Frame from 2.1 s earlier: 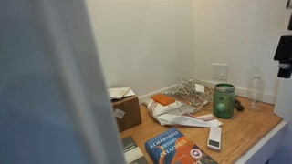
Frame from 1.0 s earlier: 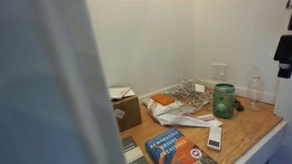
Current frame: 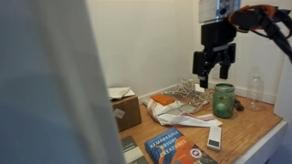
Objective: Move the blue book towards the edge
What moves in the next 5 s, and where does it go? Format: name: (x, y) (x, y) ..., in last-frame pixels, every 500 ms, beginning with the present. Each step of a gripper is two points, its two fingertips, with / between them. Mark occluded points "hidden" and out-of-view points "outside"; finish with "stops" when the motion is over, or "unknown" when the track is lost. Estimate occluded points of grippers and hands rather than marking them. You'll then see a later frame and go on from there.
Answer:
blue book: (180, 154) (180, 154) (180, 154) (180, 154) (180, 154) (180, 154) (180, 154) (180, 155) (182, 156) (184, 158) (194, 161)
gripper: (224, 79)/(206, 87) (190, 96)/(171, 104) (187, 97)/(168, 104) (174, 108)/(156, 116) (164, 121)/(147, 130) (155, 128)/(139, 139) (152, 135)/(137, 147) (154, 135)/(141, 148) (156, 137)/(145, 152) (157, 143)/(149, 160) (164, 143)/(160, 162)

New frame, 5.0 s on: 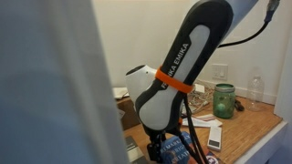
blue book: (194, 161) (198, 161) (198, 161) (198, 161) (198, 161) (198, 161) (198, 161) (196, 160) (191, 159) (189, 159) (188, 160)
gripper: (164, 143)/(160, 162) (167, 137)/(165, 156) (172, 133)/(166, 150) (185, 138)/(170, 153) (202, 151)/(181, 161) (210, 148)/(187, 153) (206, 147)/(183, 152) (202, 149)/(180, 156) (193, 147)/(175, 157) (187, 147)/(175, 162) (186, 149)/outside

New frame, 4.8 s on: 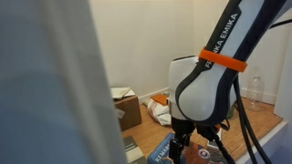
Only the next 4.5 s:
blue book: (187, 159) (189, 162) (190, 162) (193, 162) stops
gripper: (186, 148)/outside (186, 152)/outside (188, 156)/outside (191, 156)/outside (185, 130)/(179, 146) (204, 110)/(196, 125) (238, 96)/(225, 110) (282, 79)/(261, 92) outside/(274, 80) outside/(274, 80)

